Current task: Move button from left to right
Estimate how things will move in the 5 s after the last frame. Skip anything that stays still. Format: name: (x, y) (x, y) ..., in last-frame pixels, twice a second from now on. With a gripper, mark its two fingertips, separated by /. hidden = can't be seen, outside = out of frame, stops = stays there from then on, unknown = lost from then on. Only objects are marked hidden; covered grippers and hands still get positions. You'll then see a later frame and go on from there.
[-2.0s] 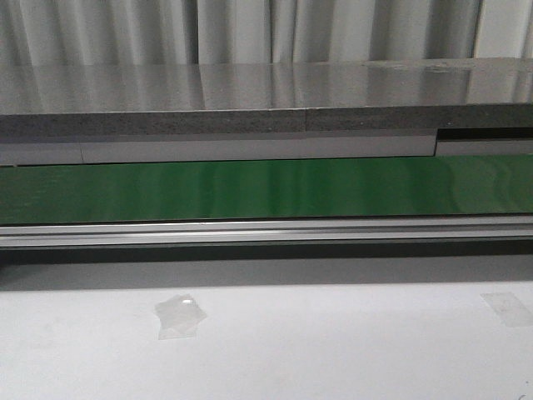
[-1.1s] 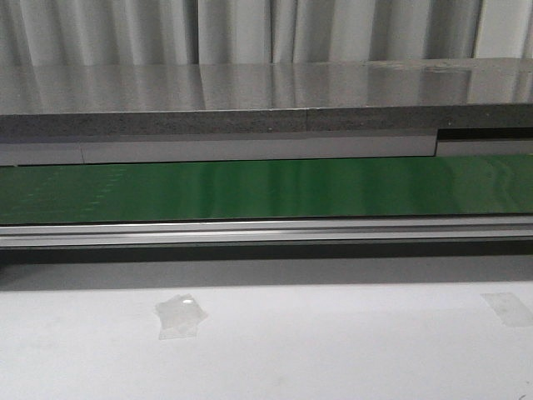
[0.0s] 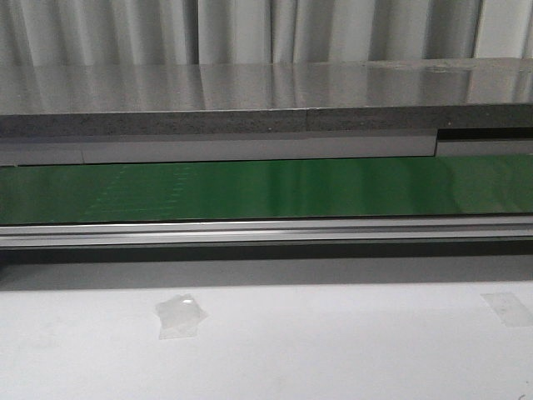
black push button with yellow cap: hidden hidden hidden hidden hidden (5, 182) (28, 183) (65, 182) (104, 182) (141, 181) (176, 180)

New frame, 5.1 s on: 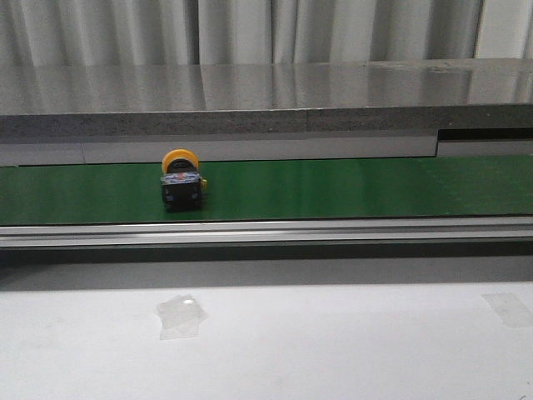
black push button with yellow cap: (182, 180) (218, 179) (257, 178) (297, 177) (334, 177) (370, 176) (408, 175) (436, 177) (441, 176) (503, 88) hidden
robot's right gripper: outside outside outside outside outside (467, 95)/(523, 98) (417, 155)/(465, 149) (430, 187)/(461, 180) (439, 183)/(468, 177) (506, 95)/outside outside

